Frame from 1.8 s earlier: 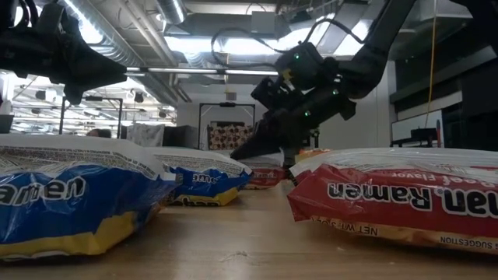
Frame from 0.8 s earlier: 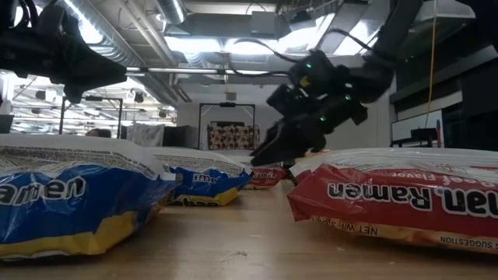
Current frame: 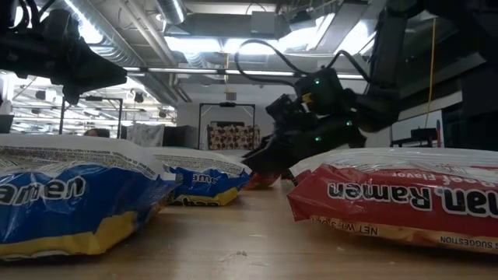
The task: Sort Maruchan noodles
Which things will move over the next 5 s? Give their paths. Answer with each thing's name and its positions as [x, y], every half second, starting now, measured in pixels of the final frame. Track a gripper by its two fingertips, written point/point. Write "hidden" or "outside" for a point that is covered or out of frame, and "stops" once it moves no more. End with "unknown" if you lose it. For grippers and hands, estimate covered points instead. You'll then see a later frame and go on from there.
red ramen packet: [251, 174] [249, 174] [249, 173] [251, 173] [252, 173] [252, 172] [252, 171] [253, 171] [250, 162] [241, 169] [238, 172]
robot's right gripper: [241, 182]/[238, 179] [239, 188]/[240, 187] [237, 176]/[237, 176] [235, 133]/[235, 133] [228, 115]/[226, 117] [204, 166]/[202, 164] [215, 178]/[214, 177] [217, 180]/[217, 180] [216, 144]/[216, 144] [218, 106]/[218, 106] [238, 130]/[238, 132]

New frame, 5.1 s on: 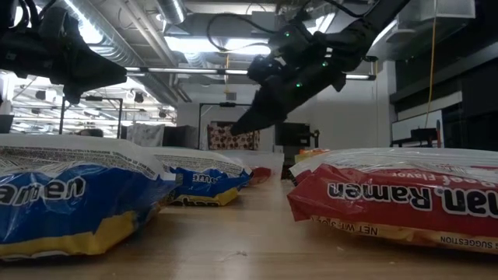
red ramen packet: [237, 173] [237, 173] [238, 172] [239, 171] [240, 172] [240, 172] [236, 171] [236, 171] [236, 164] [233, 141] [243, 122]
robot's right gripper: [231, 133]/[232, 135] [218, 166]/[226, 165] [226, 178]/[229, 178] [227, 170]/[227, 170] [222, 133]/[222, 133] [205, 138]/[216, 141] [197, 175]/[212, 175] [211, 183]/[212, 183] [211, 157]/[211, 157] [217, 125]/[217, 126] [237, 102]/[237, 102]

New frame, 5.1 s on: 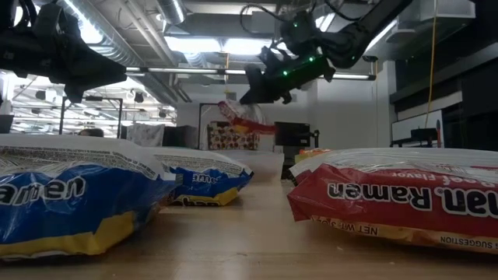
red ramen packet: [246, 118] [252, 140] [251, 155] stops
red ramen packet: [409, 199] [409, 199] [409, 199] [409, 199] [409, 199] [409, 199] [409, 199] [409, 199] [409, 199] [404, 198] [393, 191]
robot's right gripper: [240, 103]/[240, 103] [246, 113]/[246, 113] [250, 113]/[251, 112] [248, 146]/[251, 146] [252, 134]/[255, 134] [275, 73]/[272, 84] [409, 114]/[394, 131] [447, 61]/[420, 86] [428, 118]/[394, 137] [438, 197]/[402, 196] [411, 198]/[408, 197]

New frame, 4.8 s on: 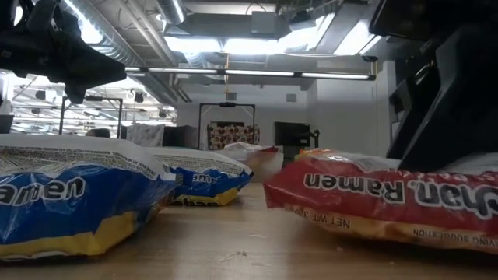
red ramen packet: [397, 198] [387, 180] [349, 183] [349, 183] [343, 184] [349, 184] [347, 182] [339, 180] [339, 179] [337, 177] [345, 175]
robot's right gripper: [426, 202]/[409, 198] [374, 176]/[374, 176] [345, 114]/[345, 113] [349, 112]/[360, 118] [325, 178]/[343, 174] [338, 179]/[341, 178] [324, 159]/[324, 159] [300, 102]/[301, 102] [290, 116]/[299, 119] [287, 178]/[297, 175] [296, 181]/[297, 181]

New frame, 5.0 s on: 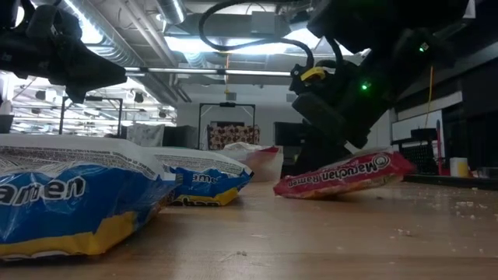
red ramen packet: [345, 175] [321, 180] [321, 180] [322, 182] [334, 179] [310, 178] [291, 177] [291, 177] [276, 177] stops
robot's right gripper: [296, 181]/[297, 181] [260, 142]/[260, 142] [274, 137]/[275, 135] [269, 178]/[273, 175] [280, 186]/[282, 184] [256, 159]/[256, 159] [240, 124]/[240, 124] [363, 169]/[352, 165] [297, 169]/[303, 160] [322, 162]/[323, 149] [306, 151]/[314, 148]

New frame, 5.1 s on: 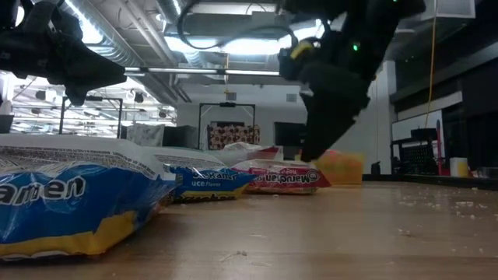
red ramen packet: [279, 177] [282, 176] [275, 174] [258, 163] [236, 130] [239, 109] [249, 123] [251, 137] stops
robot's left gripper: [126, 79]/[125, 72] [126, 79]/[125, 72] [126, 79]/[125, 72] [126, 79]/[125, 72] [126, 79]/[125, 72] [126, 79]/[125, 72] [126, 79]/[125, 72] [126, 79]/[125, 72] [126, 79]/[125, 72] [124, 76]/[122, 68] [119, 64]/[115, 54]
robot's right gripper: [306, 162]/[315, 159] [312, 195]/[321, 187] [313, 193]/[317, 189] [301, 178]/[301, 178] [266, 120]/[266, 120] [251, 86]/[251, 86] [261, 120]/[261, 120] [266, 136]/[266, 136] [263, 141]/[267, 141] [239, 95]/[247, 99] [231, 61]/[233, 72]

